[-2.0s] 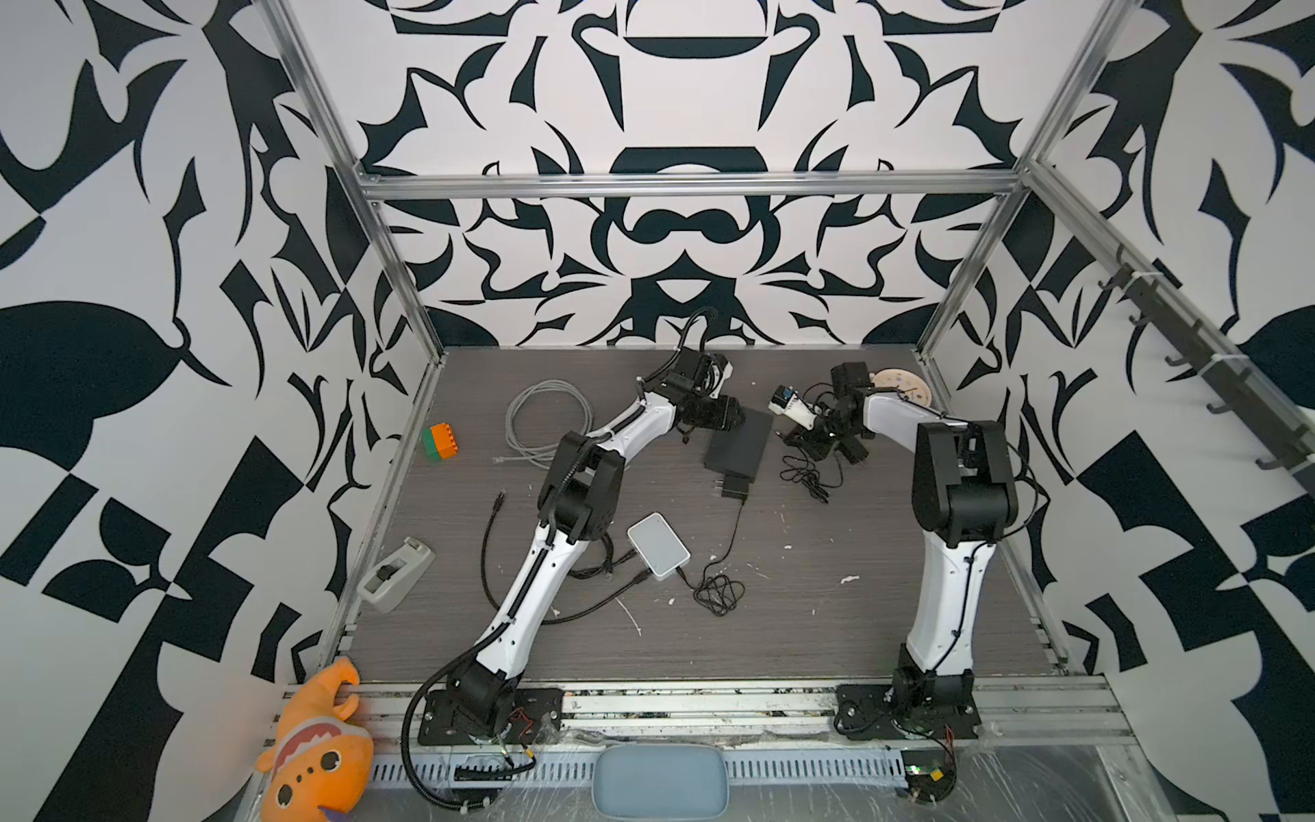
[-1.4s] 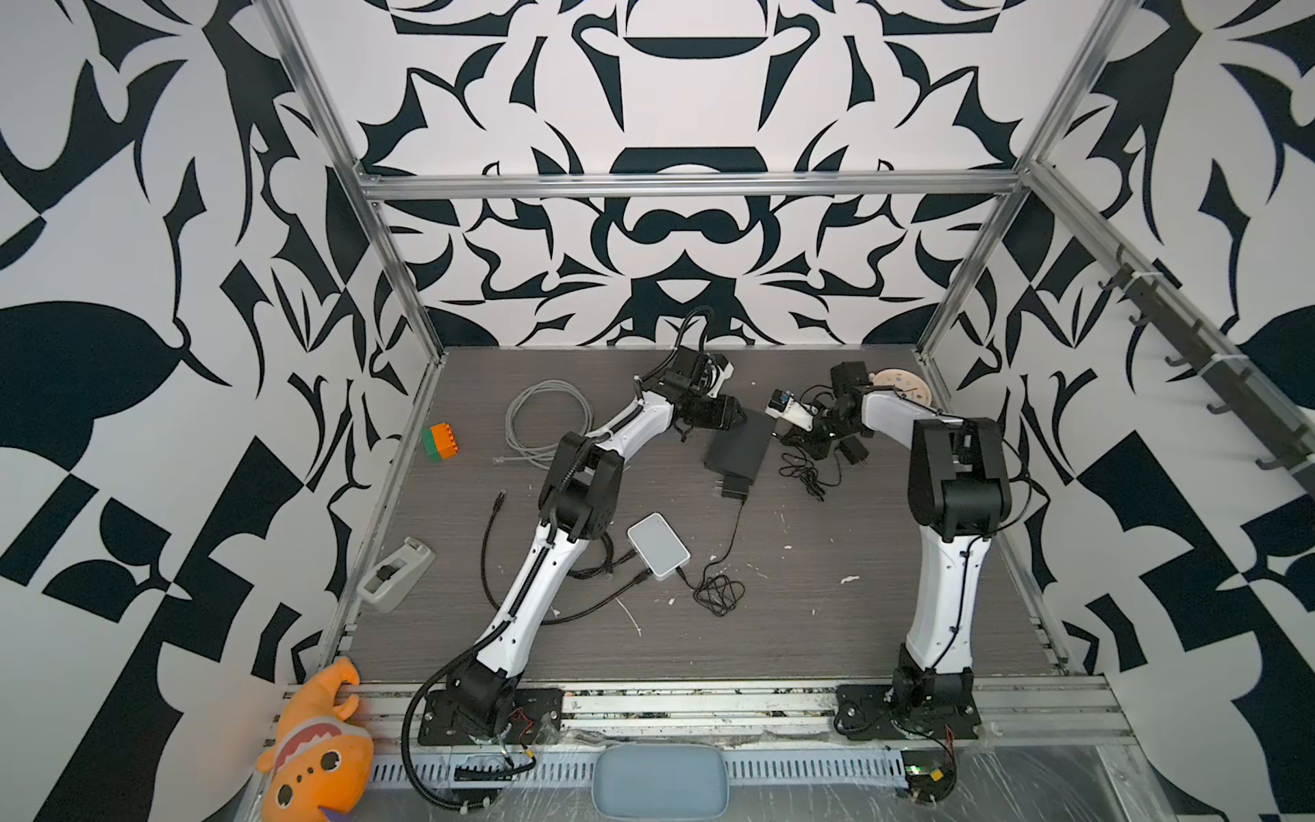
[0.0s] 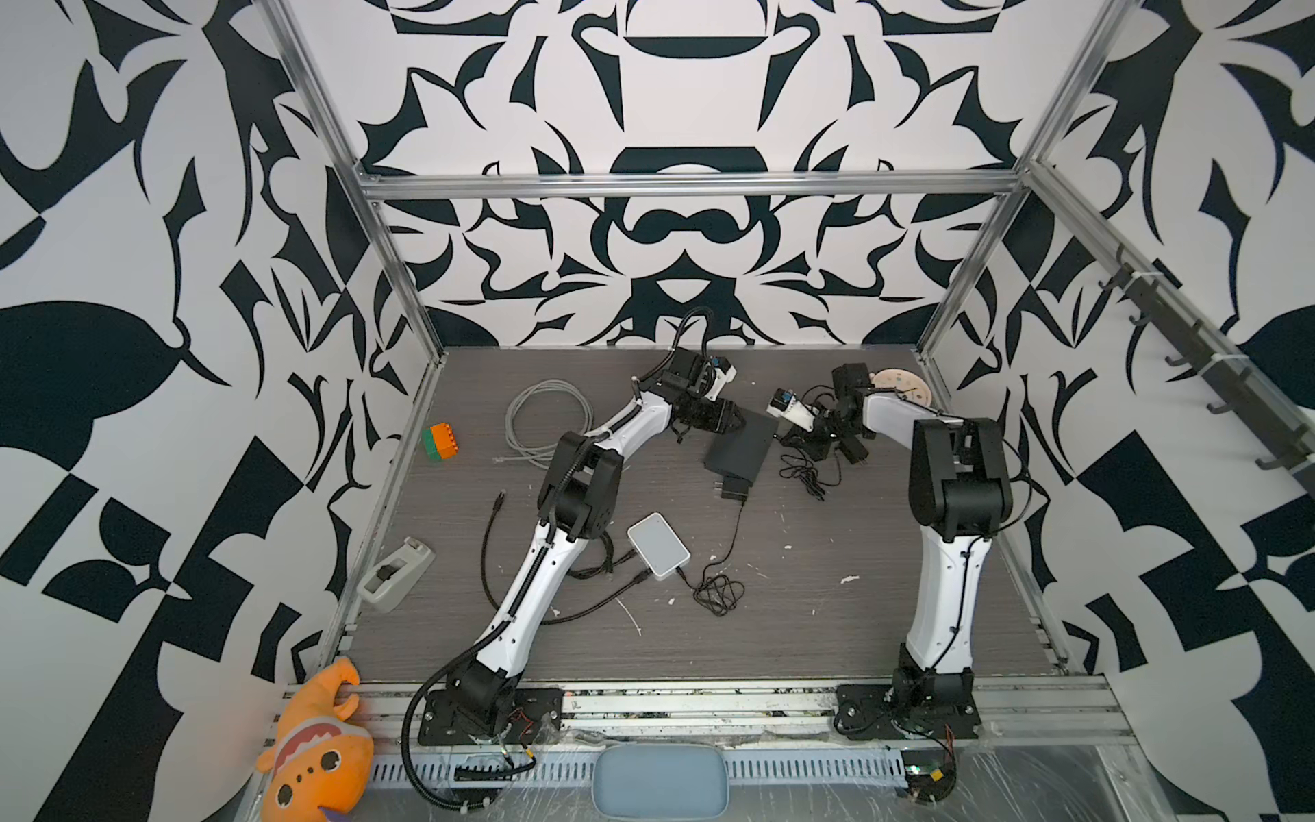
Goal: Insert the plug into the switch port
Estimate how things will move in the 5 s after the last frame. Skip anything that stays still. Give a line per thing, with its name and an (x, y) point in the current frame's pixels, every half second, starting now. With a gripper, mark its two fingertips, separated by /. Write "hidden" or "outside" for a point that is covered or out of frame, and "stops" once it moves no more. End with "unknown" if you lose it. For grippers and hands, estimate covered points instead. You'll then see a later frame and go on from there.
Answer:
coiled gray ethernet cable: (547, 421) (547, 421) (547, 421) (547, 421) (547, 421) (547, 421) (565, 423) (573, 427) (616, 446) stops
robot's left gripper: (731, 423)/(748, 427) (732, 424)/(747, 429) (732, 425)/(747, 429) (730, 424)/(746, 427) (737, 437)/(754, 439) (705, 409)/(726, 416) (648, 404)/(665, 415) (663, 434)/(664, 435) (714, 426)/(715, 427) stops
robot's right gripper: (782, 441)/(782, 441) (782, 437)/(782, 437) (780, 436)/(780, 436) (773, 429)/(776, 425) (781, 397)/(791, 383) (763, 410)/(776, 405) (762, 424)/(777, 420) (752, 421)/(766, 418) (736, 426)/(747, 430) (750, 410)/(760, 415) (732, 421)/(741, 425)

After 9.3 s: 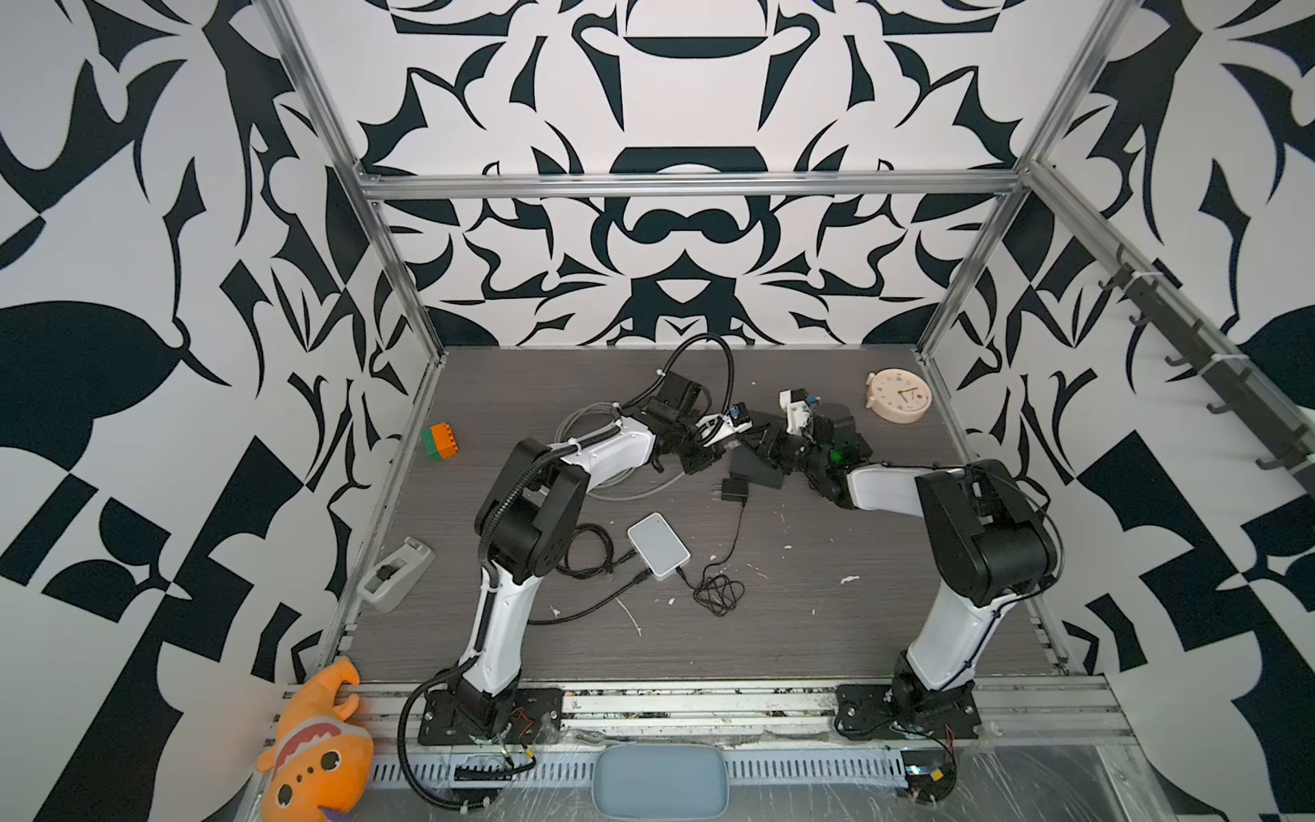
robot's right gripper: (737, 435)/(740, 438) (733, 442)/(735, 444) (732, 442)/(736, 446) (733, 442)/(734, 443) (760, 425)/(768, 428) (753, 436)/(761, 434) (746, 444)/(751, 434) (722, 441)/(726, 431) (721, 434)/(725, 423) (723, 432)/(727, 424) (723, 437)/(724, 435)

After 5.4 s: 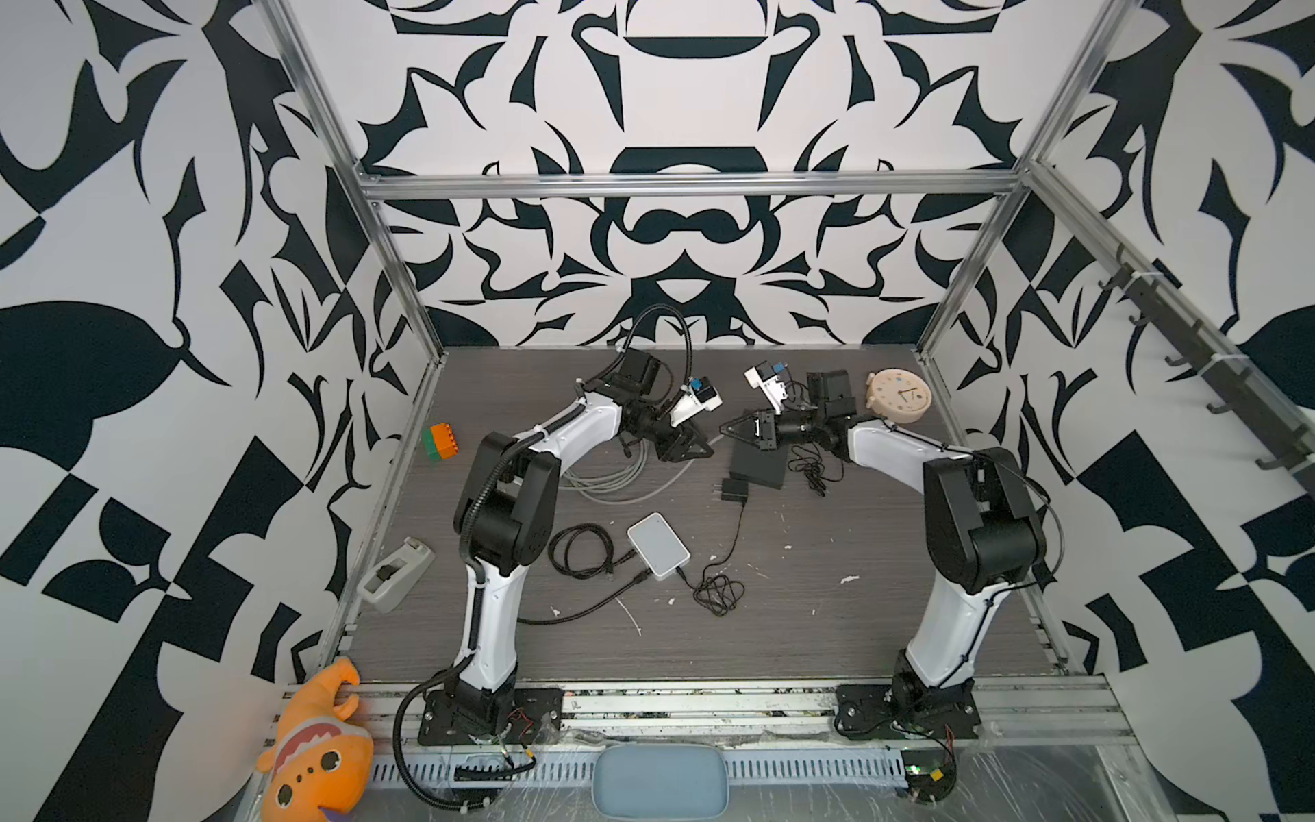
robot's left gripper: (707, 441)/(713, 455) (729, 438)/(731, 443) (720, 435)/(726, 448) (718, 449)/(719, 452) (715, 457)/(716, 460) (715, 460)/(715, 462) stops
robot's right gripper: (723, 431)/(724, 431) (732, 426)/(733, 427) (736, 433)/(737, 434) (744, 426)/(752, 430) (733, 438)/(736, 431) (730, 427)/(734, 425) (726, 426)/(731, 428) (728, 435)/(734, 443) stops

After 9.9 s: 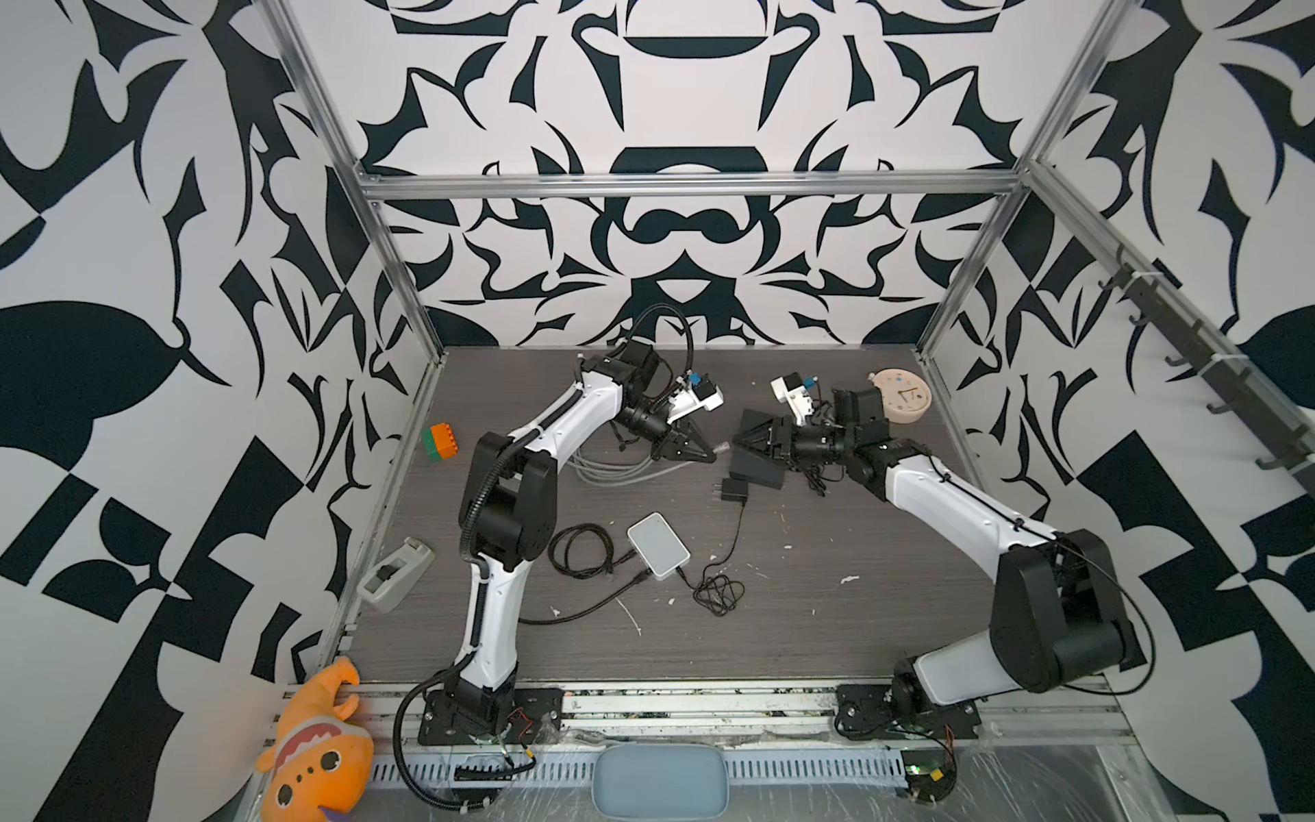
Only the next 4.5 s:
coiled gray ethernet cable: (623, 452) (621, 450) (615, 439) (611, 434) stops

